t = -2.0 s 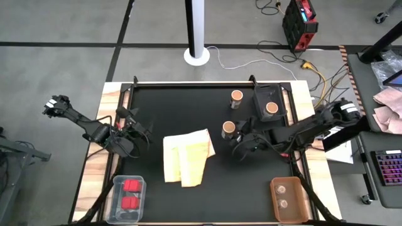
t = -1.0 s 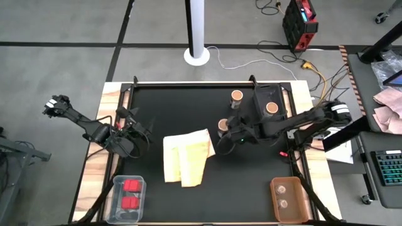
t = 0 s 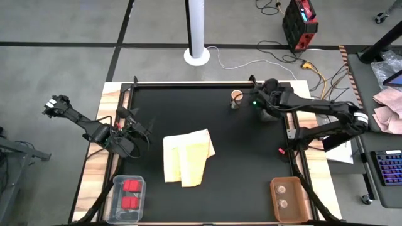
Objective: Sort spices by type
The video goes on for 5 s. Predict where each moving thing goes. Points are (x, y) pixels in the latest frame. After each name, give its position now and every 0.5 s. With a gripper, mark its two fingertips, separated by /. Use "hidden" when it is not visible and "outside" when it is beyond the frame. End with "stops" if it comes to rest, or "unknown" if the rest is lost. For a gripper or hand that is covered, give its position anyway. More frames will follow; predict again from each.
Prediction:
right gripper: (264, 99)/(274, 92) (267, 98)/(276, 90) (267, 98)/(277, 90) (267, 98)/(277, 90) (267, 98)/(277, 90) (263, 100)/(277, 93) (260, 101)/(277, 96) (257, 101)/(276, 96) (256, 100)/(274, 95) (236, 104)/(255, 98) (231, 105)/(245, 100)

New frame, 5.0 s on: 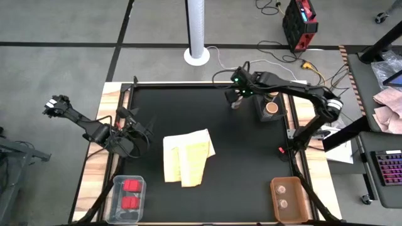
spice jar with orange lid: (236, 100) (238, 101) (239, 101) (247, 99) (259, 94) (262, 94) (262, 96) (262, 96) (263, 95) (263, 95) hidden
left gripper: (156, 117)/(140, 108) (156, 117)/(140, 108) (156, 117)/(140, 108) (156, 118)/(140, 108) (155, 119)/(140, 108) (155, 119)/(140, 108) (156, 118)/(140, 108) (155, 121)/(140, 109) (163, 135)/(149, 121) (174, 156)/(164, 141) (181, 164)/(170, 150)
right gripper: (231, 105)/(245, 100) (232, 105)/(245, 101) (234, 105)/(245, 101) (242, 103)/(253, 99) (254, 98)/(265, 94) (257, 98)/(268, 95) (256, 100)/(268, 96) (256, 99)/(269, 96) (242, 111)/(254, 104) (220, 112)/(227, 106) (231, 105)/(237, 100)

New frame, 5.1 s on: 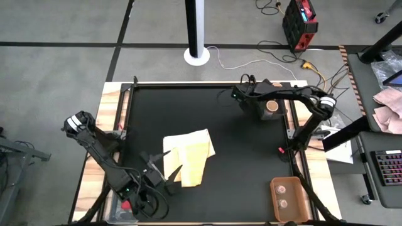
left gripper: (183, 165)/(171, 151) (197, 171)/(195, 169) (191, 155)/(192, 141) (164, 136)/(163, 127) (161, 132)/(159, 124) (158, 127)/(155, 120) (156, 122)/(151, 117) stops
right gripper: (234, 105)/(240, 100) (232, 134)/(233, 129) (234, 138)/(231, 133) (239, 132)/(235, 129) (243, 132)/(239, 129) (246, 132)/(243, 130) (249, 132)/(247, 131) (253, 133)/(251, 131) (256, 133)/(254, 131) (255, 135)/(253, 134) (254, 137)/(252, 135)

